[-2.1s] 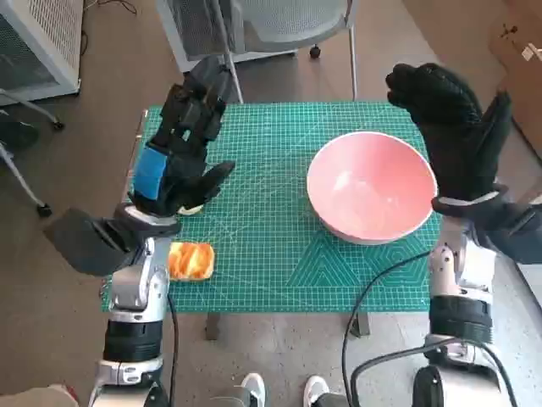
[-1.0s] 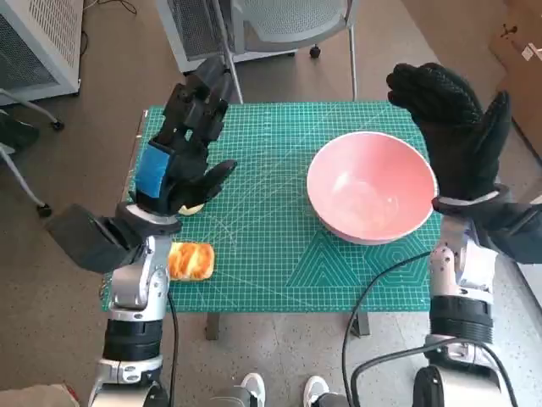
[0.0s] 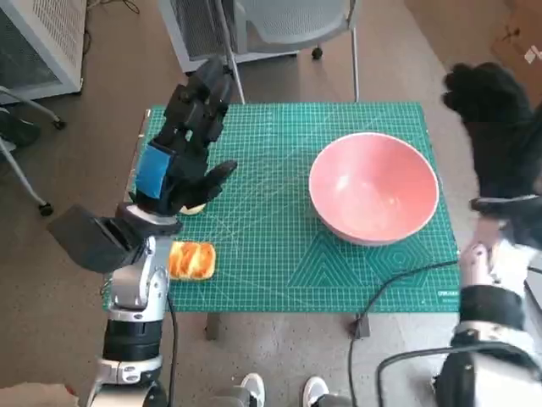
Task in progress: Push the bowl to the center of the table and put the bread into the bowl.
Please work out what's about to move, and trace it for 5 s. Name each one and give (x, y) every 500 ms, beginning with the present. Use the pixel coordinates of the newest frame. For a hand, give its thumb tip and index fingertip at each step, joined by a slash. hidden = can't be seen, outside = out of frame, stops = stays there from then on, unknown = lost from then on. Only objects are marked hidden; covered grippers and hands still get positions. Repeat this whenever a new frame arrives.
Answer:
pink bowl: (372, 188) (368, 189) (365, 189) (356, 190) (323, 194) (298, 200) (292, 202) stops
hand on the left: (235, 163)/(228, 68) (235, 162)/(226, 67) (234, 162)/(224, 67) (231, 163)/(220, 66) (223, 167)/(205, 68) (217, 172)/(194, 72) (203, 177)/(175, 74) (185, 190)/(157, 82) (165, 238)/(159, 127) (169, 286)/(190, 199) (176, 283)/(197, 217)
hand on the right: (540, 103)/(486, 65) (521, 117)/(471, 91) (502, 131)/(456, 117) (478, 141)/(436, 137) (438, 136)/(398, 133) (409, 125)/(369, 125) (441, 99)/(392, 90) (489, 76)/(427, 55) (530, 82)/(452, 47) (525, 83)/(445, 47) (523, 85)/(443, 49)

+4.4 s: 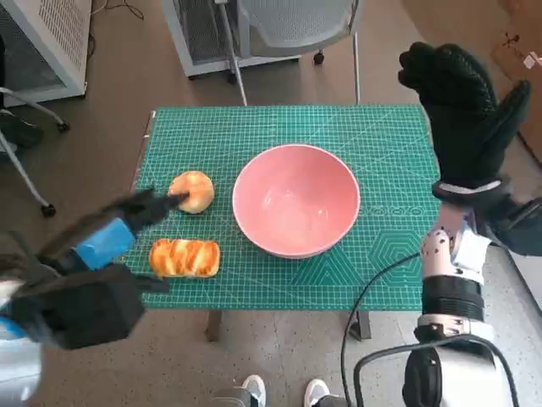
hand on the left: (168, 287)/(188, 196) (175, 283)/(196, 213) (182, 280)/(203, 231) (178, 270)/(207, 237) (187, 229)/(209, 211) (207, 170)/(236, 158) (233, 180)/(261, 170) (228, 194)/(256, 184) (191, 251)/(229, 180) (187, 265)/(219, 192) (182, 278)/(208, 203)
hand on the right: (525, 83)/(445, 47) (523, 84)/(444, 48) (522, 86)/(442, 50) (528, 92)/(448, 56) (529, 94)/(450, 58) (523, 101)/(445, 64) (537, 107)/(457, 66) (534, 109)/(454, 69) (525, 112)/(448, 73) (523, 112)/(445, 74) (520, 112)/(443, 75)

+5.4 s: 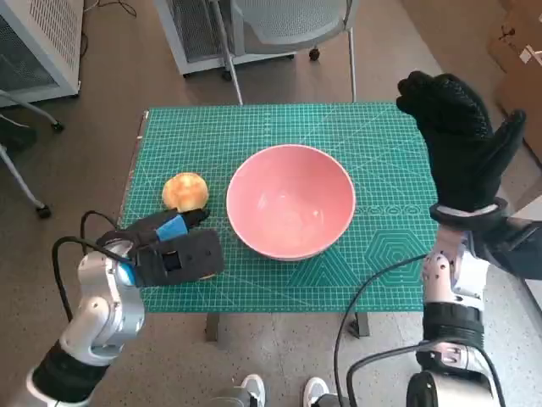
oblong ridged bread: (179, 261) (183, 259) (185, 246) (184, 248) (231, 218) (278, 189) (310, 176) (298, 181) (293, 209) stops
hand on the left: (186, 278)/(208, 214) (188, 278)/(209, 226) (191, 270)/(208, 227) (191, 270)/(207, 229) (238, 241)/(260, 201) (285, 212)/(312, 172) (316, 198)/(346, 160) (307, 201)/(329, 168) (303, 201)/(336, 142) (272, 200)/(312, 117) (197, 188)/(225, 92)
hand on the right: (520, 112)/(443, 75) (522, 113)/(445, 76) (520, 114)/(442, 78) (521, 114)/(444, 78) (521, 114)/(444, 79) (522, 114)/(445, 79) (531, 117)/(452, 80) (540, 123)/(464, 84) (536, 123)/(459, 86) (531, 124)/(454, 86) (528, 127)/(451, 88)

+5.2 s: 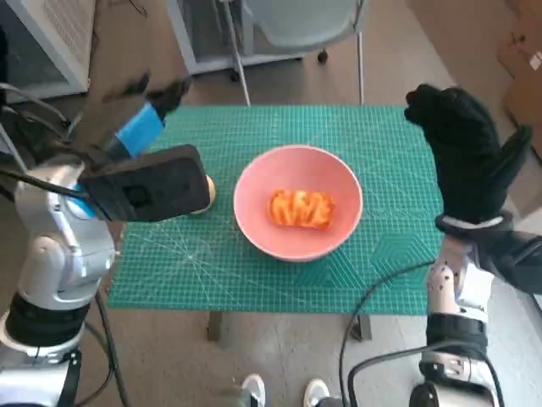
round bread bun: (185, 193) (185, 193) (185, 193) (185, 193) (185, 193) (189, 192) (206, 169) (254, 147) (301, 175) (311, 193) (313, 204)
hand on the left: (166, 182)/(188, 83) (173, 196)/(193, 117) (187, 206)/(204, 139) (195, 215)/(209, 157) (195, 222)/(208, 170) (192, 216)/(208, 173) (209, 194)/(226, 150) (252, 171)/(276, 130) (291, 197)/(326, 162) (302, 216)/(343, 173) (293, 218)/(343, 154)
hand on the right: (527, 128)/(451, 89) (521, 126)/(447, 88) (526, 126)/(449, 88) (532, 127)/(454, 89) (536, 127)/(458, 89) stops

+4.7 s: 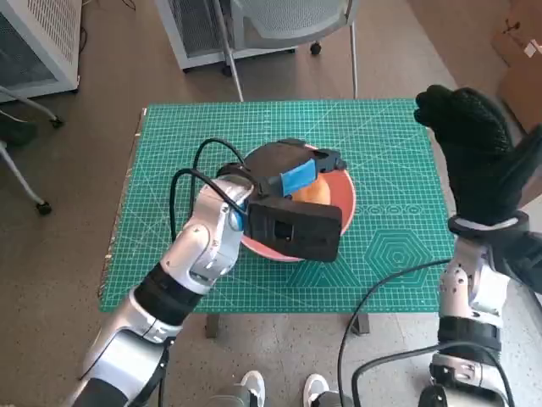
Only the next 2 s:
round bread bun: (308, 193) (317, 212) (307, 218) (291, 219) (275, 221)
hand on the left: (301, 219)/(345, 165) (287, 217)/(341, 145) (264, 200)/(305, 120) (239, 180)/(260, 94) (214, 159)/(215, 68)
hand on the right: (540, 127)/(462, 89) (536, 127)/(457, 90) (529, 120)/(452, 83) (522, 111)/(446, 73) (515, 102)/(440, 64)

